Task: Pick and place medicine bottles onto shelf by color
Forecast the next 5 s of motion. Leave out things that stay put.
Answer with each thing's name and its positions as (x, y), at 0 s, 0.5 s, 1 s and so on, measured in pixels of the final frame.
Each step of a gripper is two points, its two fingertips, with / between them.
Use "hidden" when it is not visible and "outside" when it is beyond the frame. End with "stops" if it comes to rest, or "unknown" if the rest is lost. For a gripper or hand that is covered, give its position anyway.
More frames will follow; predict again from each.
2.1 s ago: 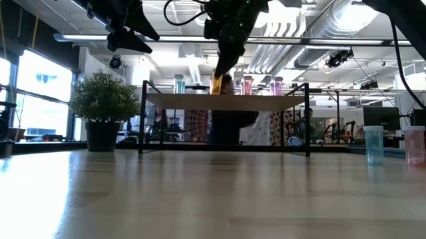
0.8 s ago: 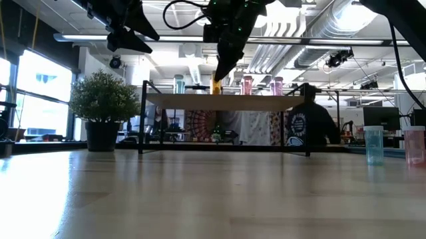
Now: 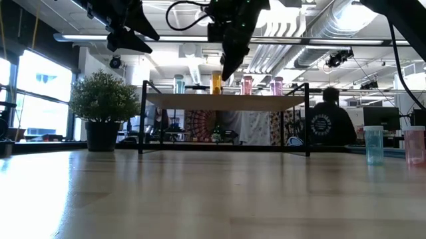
robot's right gripper: (224, 78)/(224, 81) (243, 79)/(245, 84) (247, 46)/(250, 53) (287, 42)/(293, 50) (350, 51)/(359, 59) (405, 89)/(415, 94) (409, 115)/(423, 118) (404, 116)/(419, 119) outside/(425, 119) outside/(421, 123) outside/(424, 131)

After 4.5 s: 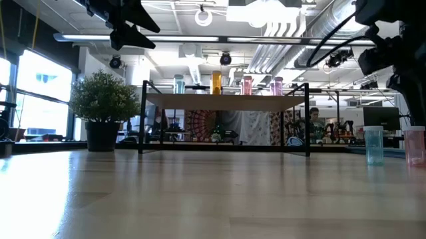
teal medicine bottle: (374, 145) (374, 145) (374, 145) (374, 145) (374, 145) (374, 145) (374, 145) (351, 119) (297, 55) (259, 32) (231, 19)
pink medicine bottle: (415, 146) (409, 151) (403, 156) stops
robot's left gripper: (155, 46)/(159, 33) (155, 46)/(159, 33) (155, 46)/(159, 33) (155, 46)/(159, 33) (155, 46)/(159, 33) (155, 46)/(160, 32) (155, 46)/(160, 32) (157, 43)/(160, 28) (189, 28)/(193, 9) (215, 31)/(219, 5) (222, 34)/(226, 6)
robot's right gripper: outside/(421, 123) outside/(424, 131) (404, 123)/(402, 128) (386, 123)/(392, 129) (368, 122)/(378, 129) (367, 137)/(376, 141) (368, 138)/(372, 140) (348, 117)/(353, 120) (292, 40)/(295, 48) (260, 18)/(261, 29) (232, 9)/(233, 20)

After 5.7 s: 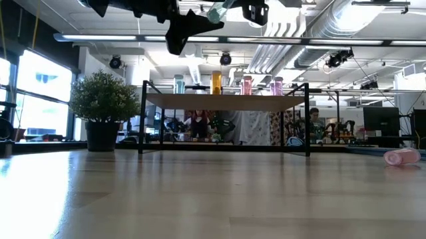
teal medicine bottle: (222, 7) (222, 7) (222, 7) (222, 8) (218, 9) (188, 24) (165, 42) (171, 62) (174, 72) (174, 78) (174, 82)
robot's left gripper: (224, 28)/(226, 6) (225, 21)/(226, 6) (225, 19)/(226, 9) (225, 19)/(226, 9) (222, 19)/(224, 11) (192, 13)/(196, 9) (165, 45)/(171, 42) (171, 69)/(177, 68) (175, 76)/(181, 76) (174, 81)/(180, 81) (173, 85)/(179, 84)
robot's right gripper: outside/(227, 4) outside/(226, 5) outside/(226, 5) outside/(224, 9) outside outside outside outside stops

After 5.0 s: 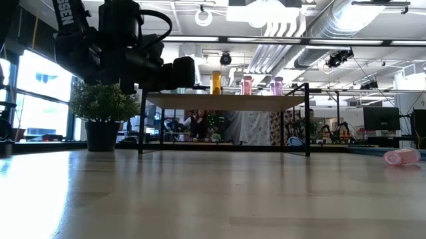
robot's left gripper: (173, 85)/(179, 84) (173, 85)/(180, 84) (170, 86)/(183, 85) (168, 86)/(185, 84) (173, 74)/(190, 72) (172, 57)/(190, 58) (152, 10)/(169, 9) outside outside stops
robot's right gripper: outside outside outside outside outside outside outside outside (307, 27)/(328, 32) (344, 75)/(372, 76) (349, 117)/(379, 121)

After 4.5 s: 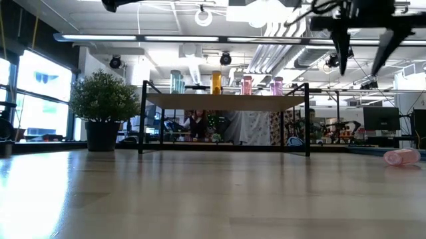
pink medicine bottle: (402, 157) (402, 157) (402, 157) (402, 157) (402, 157) (402, 157) (402, 157) (390, 147) (370, 132) (326, 93) (259, 32)
robot's left gripper: outside outside outside (147, 7)/outside (146, 9)/outside (148, 10)/outside (153, 15)/(159, 3) (153, 15)/(159, 4) (154, 14)/(160, 2) (161, 16)/outside (177, 14)/outside
robot's right gripper: (344, 75)/(372, 76) (349, 117)/(379, 121) (397, 115)/(398, 113) outside/(404, 113) outside/(403, 131) (409, 114)/(381, 117) (420, 145)/(389, 145) outside/(403, 162) (417, 159)/(408, 159) (317, 98)/(312, 98) (259, 35)/(256, 34)

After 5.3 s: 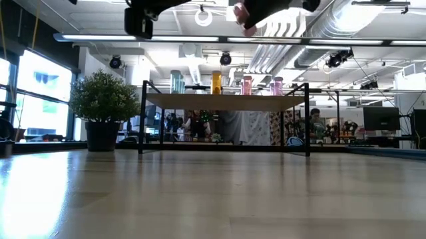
pink medicine bottle: (245, 20) (226, 2) (222, 1) (219, 0) (218, 0) (218, 0) (218, 0) hidden hidden hidden hidden
robot's left gripper: (192, 1)/outside outside (216, 4)/outside outside outside outside outside outside outside outside outside
robot's right gripper: (246, 28)/(242, 25) (225, 4)/outside outside outside outside outside outside outside outside outside (226, 0)/outside

